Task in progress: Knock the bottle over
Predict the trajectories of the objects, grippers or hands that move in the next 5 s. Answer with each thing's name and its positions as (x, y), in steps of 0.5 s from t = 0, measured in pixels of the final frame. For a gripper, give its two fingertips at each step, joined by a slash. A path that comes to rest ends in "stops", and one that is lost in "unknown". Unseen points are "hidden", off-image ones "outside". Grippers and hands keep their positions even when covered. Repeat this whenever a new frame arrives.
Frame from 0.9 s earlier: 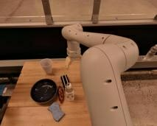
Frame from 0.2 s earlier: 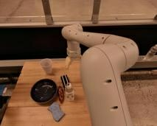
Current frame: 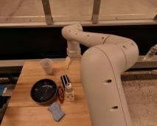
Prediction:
small white labeled bottle: (70, 93) (70, 93) (70, 93) (70, 93) (70, 93) (70, 93) (70, 93) (70, 93) (70, 93) (70, 93) (63, 92)
robot's right gripper: (66, 70)/(78, 63) (66, 70)/(78, 63) (66, 70)/(78, 63) (70, 69)/(76, 65) (78, 70)/(79, 69) (85, 79)/(86, 79) (85, 80)/(86, 79) (81, 87)/(82, 86) (84, 94)/(85, 94) (81, 101)/(82, 100) (71, 97)/(72, 96)

